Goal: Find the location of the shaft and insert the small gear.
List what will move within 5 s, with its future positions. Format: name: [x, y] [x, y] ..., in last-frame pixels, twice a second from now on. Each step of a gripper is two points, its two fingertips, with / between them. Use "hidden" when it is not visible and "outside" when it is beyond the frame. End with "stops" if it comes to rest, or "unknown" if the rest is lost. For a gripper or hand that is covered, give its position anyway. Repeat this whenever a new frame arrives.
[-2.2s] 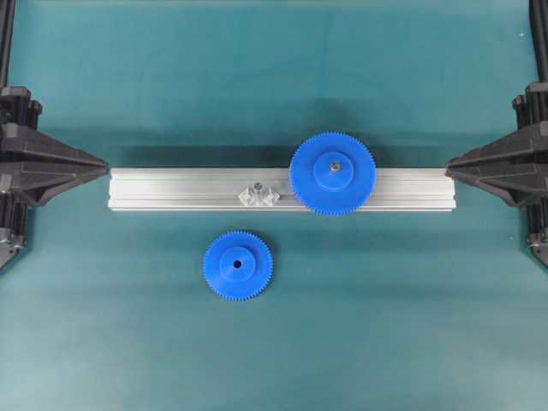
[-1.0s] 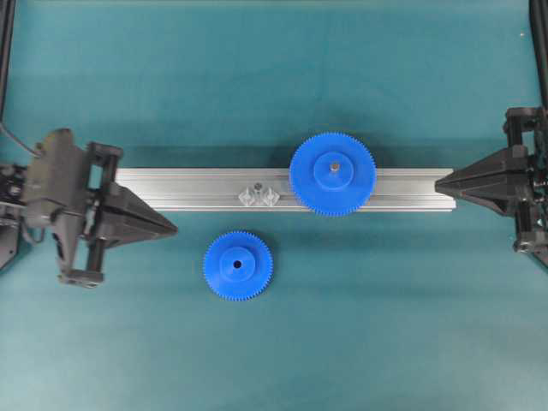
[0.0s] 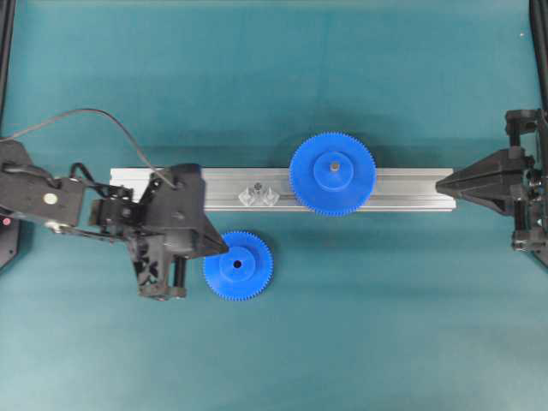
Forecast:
robot's left gripper: [219, 250]/[219, 254] [228, 255]/[228, 259] [240, 259]/[239, 263] [238, 258]/[238, 261] [233, 255]/[233, 259] [241, 248]/[239, 270] [243, 233]/[238, 288] [243, 234]/[238, 288] [244, 236]/[239, 290] [242, 238]/[238, 290] [243, 246]/[239, 284]

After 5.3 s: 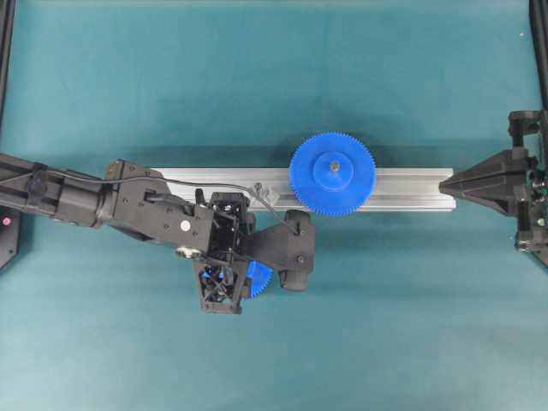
small blue gear: [239, 265] [244, 265] [245, 258] [255, 232] [264, 206] [262, 190] [261, 192] [260, 189] stops
robot's left gripper: [243, 246]/[240, 284] [248, 244]/[244, 283] [250, 234]/[244, 275] [262, 210]/[255, 252] [268, 177]/[261, 219] [268, 164]/[262, 205] [271, 168]/[265, 208] [265, 172]/[260, 212] [259, 162]/[255, 201] [257, 162]/[253, 201] [262, 161]/[259, 200]

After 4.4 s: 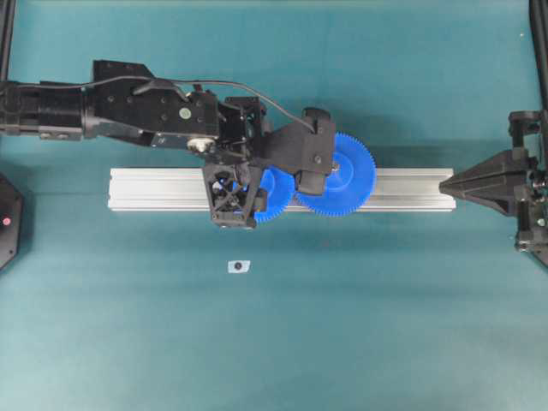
robot's left gripper: [255, 162]/[251, 201] [262, 161]/[259, 200] [262, 160]/[259, 200] [263, 158]/[260, 200] [261, 153]/[258, 196] [260, 144]/[258, 187] [260, 145]/[258, 188] [262, 159]/[259, 203] [264, 159]/[260, 203] [264, 161]/[260, 205] [266, 156]/[262, 201]

